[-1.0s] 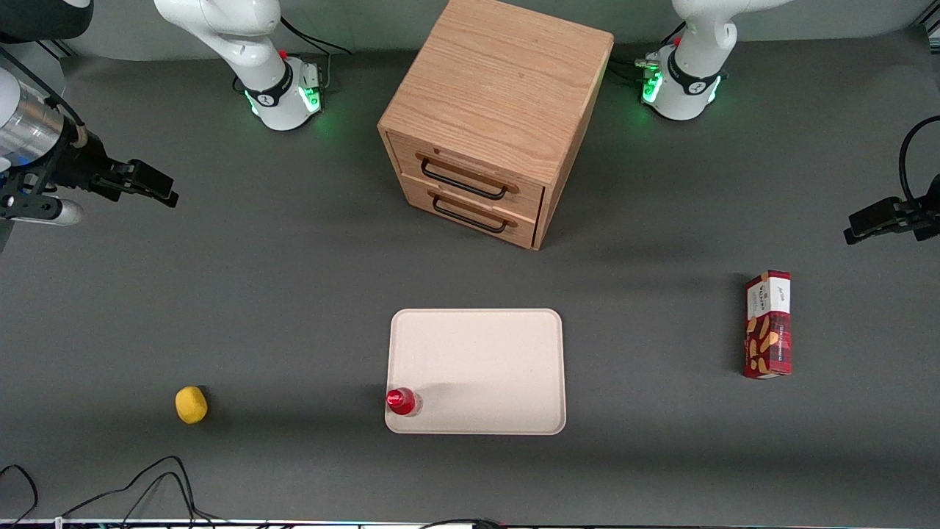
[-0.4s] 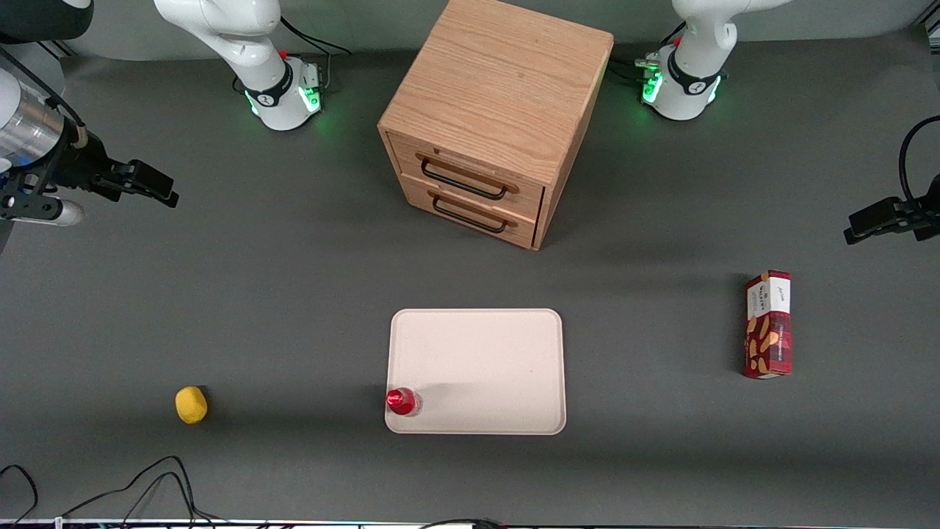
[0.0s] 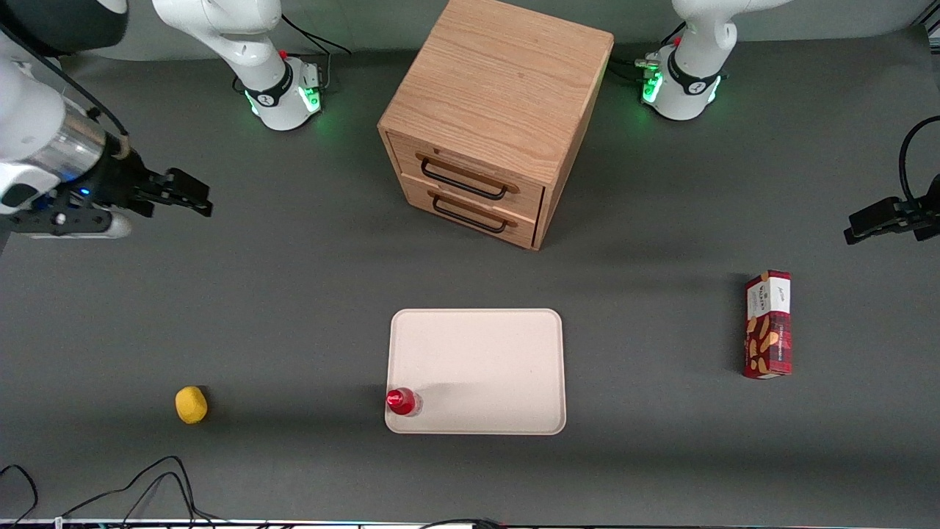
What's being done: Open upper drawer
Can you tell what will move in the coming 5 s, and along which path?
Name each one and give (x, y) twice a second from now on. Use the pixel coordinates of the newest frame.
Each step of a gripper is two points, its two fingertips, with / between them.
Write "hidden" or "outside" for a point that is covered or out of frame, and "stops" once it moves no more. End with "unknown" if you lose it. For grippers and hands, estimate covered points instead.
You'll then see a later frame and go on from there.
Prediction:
wooden upper drawer with black handle: (486, 131) (486, 131) (486, 131) (486, 131) (486, 131) (486, 131) (486, 131) (486, 131) (486, 131) (486, 132) (478, 149)
gripper: (154, 211)/(208, 211) (282, 217)/(335, 197) (379, 211)/(420, 173) (430, 206)/(456, 158) (430, 208)/(452, 163) (426, 210)/(447, 167) (436, 214)/(455, 172) (439, 222)/(458, 180) (441, 226)/(459, 184) (438, 234)/(455, 192) (426, 254)/(445, 212)

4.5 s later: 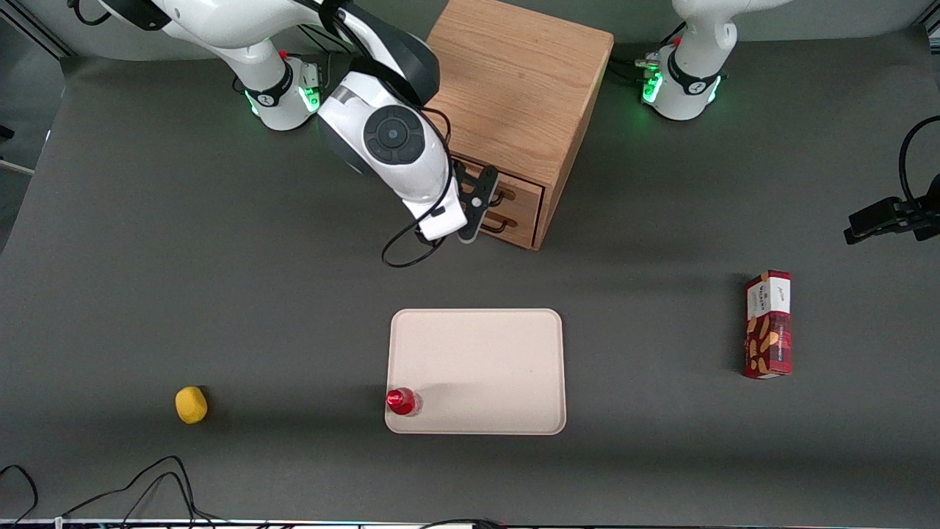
wooden upper drawer with black handle: (486, 131) (478, 148) (470, 165) (462, 183) (456, 196) (450, 210) (443, 223) stops
gripper: (439, 232)/(456, 190) (427, 253)/(445, 211) (412, 273)/(433, 231) (404, 291)/(426, 249) (393, 306)/(417, 264) (387, 318)/(411, 276) (368, 333)/(394, 291) (365, 339)/(391, 296) (319, 354)/(356, 308) (208, 302)/(262, 268) (154, 236)/(207, 227)

